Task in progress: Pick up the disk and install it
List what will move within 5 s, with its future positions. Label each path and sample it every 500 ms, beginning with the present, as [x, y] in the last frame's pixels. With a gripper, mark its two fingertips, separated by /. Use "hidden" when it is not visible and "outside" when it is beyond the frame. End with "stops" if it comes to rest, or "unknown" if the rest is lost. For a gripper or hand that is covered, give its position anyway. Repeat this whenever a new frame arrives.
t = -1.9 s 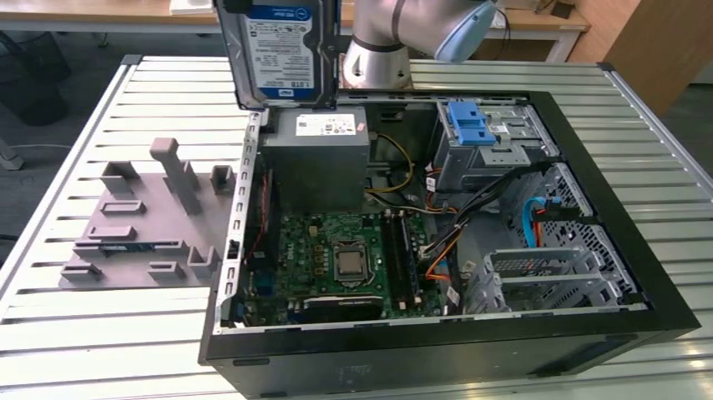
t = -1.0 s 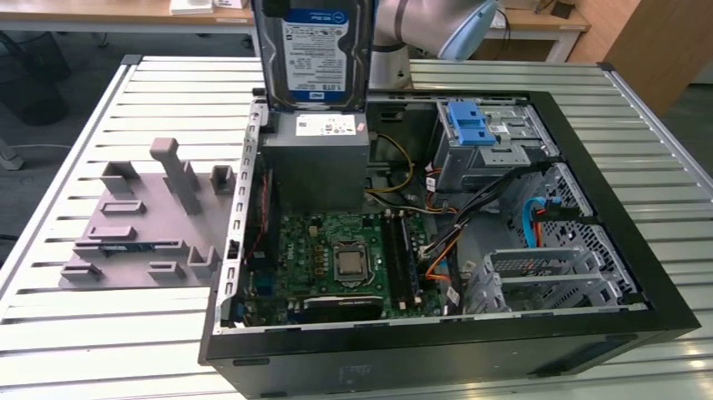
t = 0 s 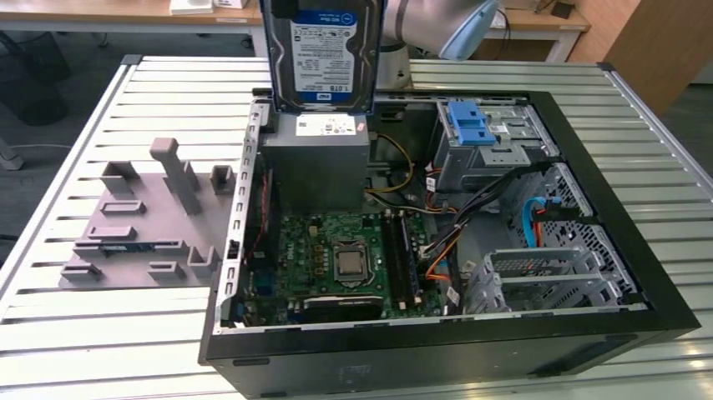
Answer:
hard drive in blue caddy: [323, 51] [325, 51] [327, 51] [330, 51] [332, 52] [333, 53] [335, 54] [337, 56] [339, 58] [343, 59] [355, 61]
gripper: [291, 3]/[289, 18] [291, 3]/[289, 18] [294, 3]/[292, 18] [296, 4]/[294, 18] [299, 4]/[297, 19] [302, 5]/[301, 19] [307, 5]/[306, 20] [308, 6]/[307, 20] [308, 7]/[307, 22] [308, 13]/[307, 28] [314, 15]/[313, 31]

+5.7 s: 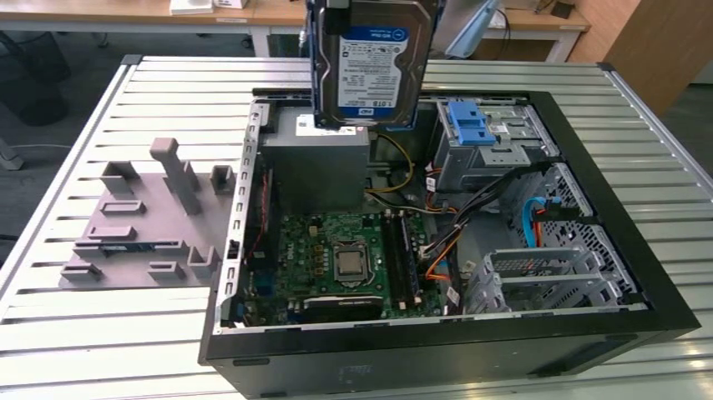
hard drive in blue caddy: [371, 64] [380, 69] [389, 74] [399, 79] [402, 81] [402, 82] [402, 82] [403, 83] [404, 91] [409, 107] [420, 114]
gripper: [337, 18]/[338, 33] [342, 24]/[343, 40] [345, 32]/[346, 49] [359, 36]/[361, 54] [364, 38]/[366, 56] [364, 39]/[366, 56] [364, 39]/[366, 56] [364, 39]/[366, 57] [366, 47]/[368, 66] [368, 63]/[371, 84] [381, 69]/[384, 89]

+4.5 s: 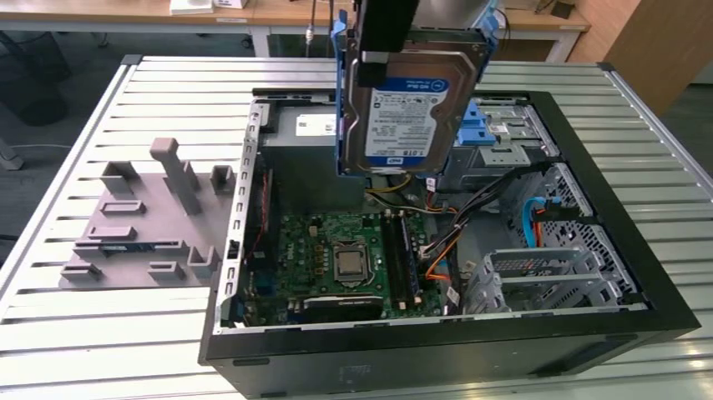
hard drive in blue caddy: [409, 107] [420, 114] [430, 118] [438, 133] [454, 143] [467, 154] [481, 165] [494, 172] [508, 179] [522, 187] [531, 192]
gripper: [368, 63]/[371, 84] [381, 69]/[384, 89] [389, 75]/[392, 96] [394, 92]/[398, 114] [411, 102]/[416, 125] [430, 108]/[437, 132] [437, 126]/[444, 152] [445, 141]/[453, 168] [470, 144]/[479, 172] [489, 148]/[499, 175] [495, 157]/[505, 185]

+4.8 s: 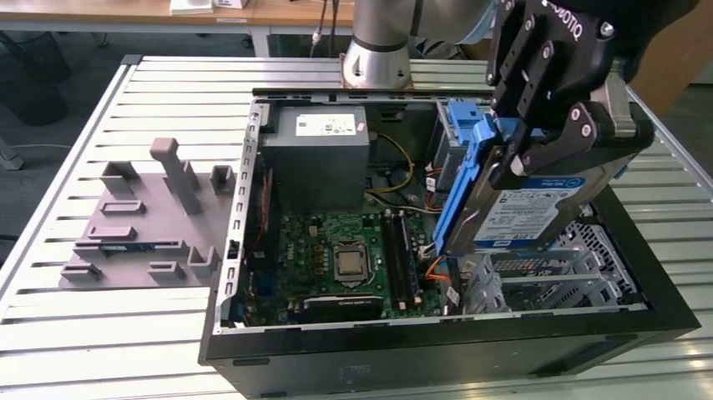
hard drive in blue caddy: [530, 191] [531, 193] [533, 196] [542, 199] [552, 202] [559, 204] [560, 205] [566, 206] [572, 207] [579, 208] [583, 211]
gripper: [494, 154]/[504, 181] [495, 157]/[506, 185] [496, 158]/[506, 186] [507, 160]/[518, 188] [520, 164]/[532, 192] [529, 166]/[541, 193] [529, 166]/[541, 194] [537, 168]/[550, 196] [551, 170]/[565, 198] [553, 171]/[566, 198] [556, 173]/[570, 200]

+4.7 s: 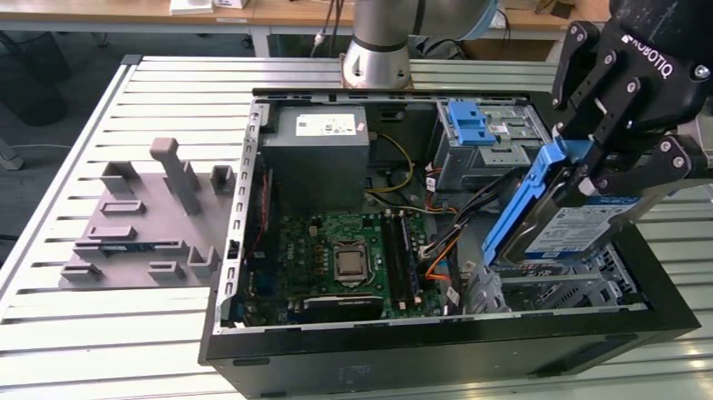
hard drive in blue caddy: [582, 209] [584, 212] [586, 215] [588, 218] [588, 220] [587, 222] [584, 226] [582, 230] [579, 234] [577, 238] [574, 241]
gripper: [553, 171]/[567, 198] [558, 174]/[572, 201] [561, 177]/[575, 203] [564, 178]/[578, 205] [564, 180]/[578, 207] [563, 182]/[577, 209] [561, 185]/[574, 212] [558, 189]/[571, 215] [555, 194]/[567, 220] [551, 199]/[563, 225] [547, 205]/[558, 230]

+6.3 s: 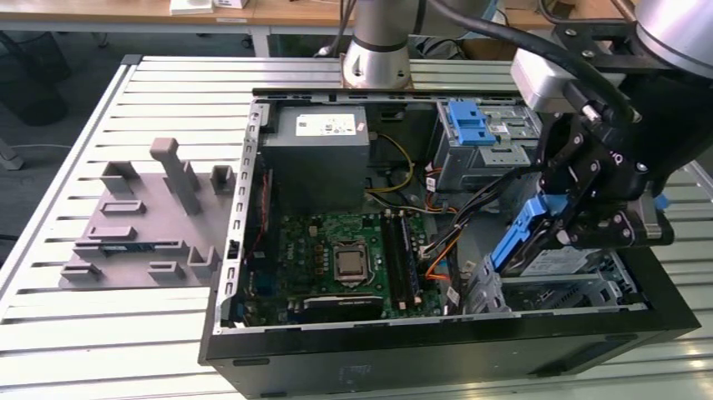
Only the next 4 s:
hard drive in blue caddy: [567, 250] [565, 253] [563, 255] [562, 256] [560, 259] [557, 262] [539, 288] stops
gripper: [539, 216]/[549, 241] [536, 220]/[546, 245] [534, 222]/[544, 247] [534, 223]/[544, 248] [531, 227]/[540, 252] [528, 231]/[537, 256] [527, 228]/[539, 259] [526, 228]/[539, 260] [529, 236]/[535, 252]

